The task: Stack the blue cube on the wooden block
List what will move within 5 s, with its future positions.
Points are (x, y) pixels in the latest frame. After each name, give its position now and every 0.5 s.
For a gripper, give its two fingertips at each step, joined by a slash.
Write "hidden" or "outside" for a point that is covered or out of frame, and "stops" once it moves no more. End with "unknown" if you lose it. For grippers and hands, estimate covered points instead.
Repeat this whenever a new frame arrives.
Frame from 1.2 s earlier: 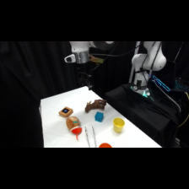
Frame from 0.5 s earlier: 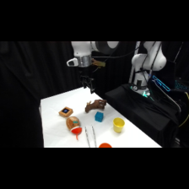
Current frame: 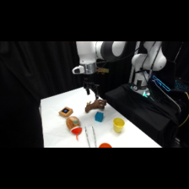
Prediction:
blue cube: (99, 117) (99, 117) (99, 117) (99, 117) (99, 117) (99, 117) (99, 117) (98, 117) (97, 116) (93, 112) (88, 107)
gripper: (89, 94)/(97, 99) (91, 99)/(100, 104) (92, 104)/(101, 109) (93, 107)/(102, 112) (94, 110)/(103, 114) (95, 112)/(104, 117) (95, 115)/(104, 119) (95, 116)/(101, 119) (95, 116)/(100, 118) (92, 111)/(97, 113) (85, 105)/(90, 108)

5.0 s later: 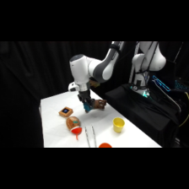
blue cube: (88, 107) (78, 101) (73, 102) (68, 104) (65, 106) (65, 108) stops
gripper: (85, 105)/(90, 108) (75, 100)/(79, 103) (66, 101)/(70, 104) (63, 103)/(66, 106) (63, 105)/(65, 108) (64, 107)/(66, 110) (62, 107)/(64, 111) (63, 107)/(64, 111) (63, 107)/(65, 111) (64, 105)/(66, 111) (63, 103)/(65, 109)

